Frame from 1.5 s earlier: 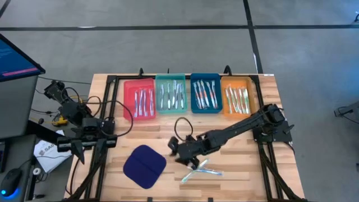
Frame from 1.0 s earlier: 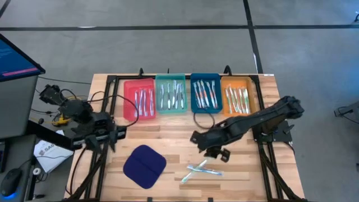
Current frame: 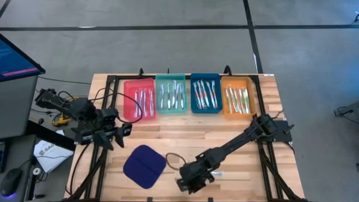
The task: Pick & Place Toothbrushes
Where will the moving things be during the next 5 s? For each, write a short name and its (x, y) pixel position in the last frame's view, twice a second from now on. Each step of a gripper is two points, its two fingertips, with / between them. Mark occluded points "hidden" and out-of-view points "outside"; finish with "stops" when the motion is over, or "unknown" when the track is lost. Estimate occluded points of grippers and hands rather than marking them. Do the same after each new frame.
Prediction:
blue wrapped toothbrush: (205, 170) (205, 170) (205, 170) (205, 170) (205, 170) (205, 170) (206, 168) (203, 167) (198, 164) (185, 142) (172, 108)
robot's left gripper: (123, 147)/(113, 149) (141, 130)/(134, 133) (148, 131)/(143, 134) (147, 130)/(142, 133) (147, 130)/(142, 133) (148, 128)/(142, 131) (152, 131)/(148, 134) (152, 131)/(148, 134) (152, 131)/(148, 134) (152, 130)/(147, 133) (150, 126)/(144, 127)
robot's right gripper: (189, 195)/(193, 194) (214, 184)/(216, 180) (213, 173)/(214, 167) (212, 181)/(213, 171) (207, 177)/(209, 167) (205, 174)/(207, 165) (206, 169)/(207, 166) (204, 169)/(205, 168) (201, 173)/(201, 172) (185, 148)/(185, 148) (171, 110)/(172, 110)

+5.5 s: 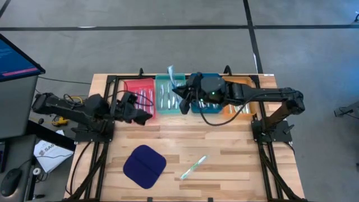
blue wrapped toothbrush: (174, 84) (174, 82) (173, 85) (176, 93) (168, 99) (160, 105) (161, 102) (162, 100) (162, 99) (162, 99) (161, 88)
robot's left gripper: (152, 117)/(147, 114) (156, 87)/(152, 85) (165, 92)/(163, 90) (165, 100)/(163, 94) (155, 109)/(153, 102) (159, 113)/(157, 107) (165, 110)/(163, 104) (166, 101)/(164, 95) (165, 100)/(165, 99) (166, 100)/(166, 100) (166, 92)/(165, 92)
robot's right gripper: (173, 89)/(173, 89) (173, 89)/(173, 88) (174, 83)/(174, 82) (176, 89)/(176, 89) (166, 103)/(166, 102) (162, 99)/(162, 99) (163, 94)/(163, 94) (164, 94)/(163, 93) (164, 94)/(164, 93) (165, 94)/(164, 91) (169, 90)/(169, 81)

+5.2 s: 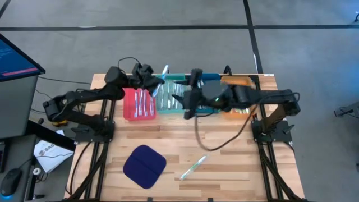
blue wrapped toothbrush: (160, 81) (158, 84) (145, 85) (132, 97) (132, 99) (132, 101) stops
robot's left gripper: (165, 83)/(164, 82) (163, 85)/(163, 84) (149, 89)/(149, 89) (132, 98)/(132, 98) (130, 102)/(131, 102) (132, 102)/(132, 102) (130, 103)/(132, 103) (129, 100)/(134, 100) (131, 92)/(137, 92) (135, 97)/(139, 98) (139, 111)/(141, 113)
robot's right gripper: (172, 92)/(174, 80) (179, 95)/(182, 87) (177, 107)/(176, 101) (179, 100)/(177, 96) (178, 103)/(176, 98) (178, 103)/(176, 98) (178, 102)/(176, 98) (178, 101)/(176, 96) (180, 96)/(177, 92) (186, 127)/(181, 124) (194, 162)/(192, 155)

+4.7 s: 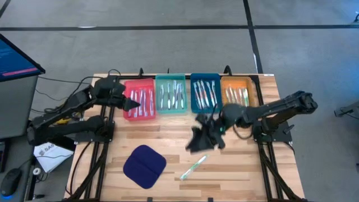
green wrapped toothbrush: (194, 167) (194, 167) (194, 167) (194, 167) (196, 167) (194, 163) (188, 163) (181, 146) (201, 105) (218, 84) (226, 82)
robot's left gripper: (137, 103)/(140, 104) (139, 115)/(142, 117) (142, 118)/(144, 121) (146, 126)/(147, 129) (147, 126)/(148, 129) (148, 125)/(149, 127) (150, 121)/(150, 124) (146, 116)/(143, 119) (144, 115)/(141, 117) (145, 115)/(142, 118) (146, 115)/(144, 118)
robot's right gripper: (189, 149)/(185, 147) (194, 165)/(193, 158) (197, 169)/(194, 159) (202, 168)/(199, 159) (201, 164)/(200, 159) (202, 164)/(202, 163) (193, 165)/(193, 165) (186, 151)/(186, 150) (205, 110)/(205, 110) (224, 92)/(224, 91) (229, 92)/(230, 91)

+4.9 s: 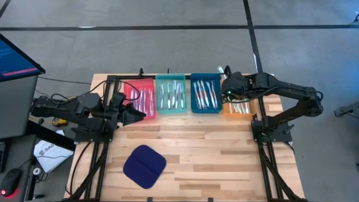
green wrapped toothbrush: (228, 81) (218, 87) (201, 112) (186, 127) (176, 130) (174, 124) (172, 120) (170, 119) (170, 118) (170, 119) (176, 112)
robot's left gripper: (146, 116)/(144, 118) (146, 118)/(143, 120) (138, 135)/(133, 136) (147, 139)/(146, 138) (162, 127)/(162, 126) (172, 129)/(172, 126) (174, 124)/(173, 120) (177, 118)/(175, 115) (175, 119)/(175, 119) (174, 119)/(174, 119) (176, 115)/(176, 114)
robot's right gripper: (229, 91)/(229, 91) (224, 94)/(224, 94) (214, 115)/(214, 115) (187, 124)/(186, 124) (185, 124)/(184, 124) (184, 119)/(184, 119) (182, 115)/(182, 114) (180, 113)/(180, 113) (180, 113)/(180, 112) (176, 115)/(177, 109) (175, 115)/(184, 105)

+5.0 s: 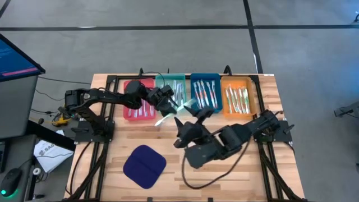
robot's left gripper: (176, 115)/(176, 114) (176, 109)/(176, 108) (176, 107)/(175, 107) (177, 109)/(176, 108) (177, 113)/(177, 113) (176, 112)/(176, 112) (176, 116)/(176, 116) (176, 117)/(176, 117) (176, 117)/(175, 117) (176, 118)/(175, 117) (177, 114)/(173, 112)
robot's right gripper: (175, 115)/(184, 105) (188, 104)/(199, 100) (190, 110)/(195, 113) (181, 106)/(187, 109) (171, 103)/(178, 106) (175, 104)/(177, 105) (175, 105)/(176, 105) (173, 103)/(176, 105) (174, 103)/(177, 104) (175, 104)/(176, 104) (175, 106)/(176, 106)

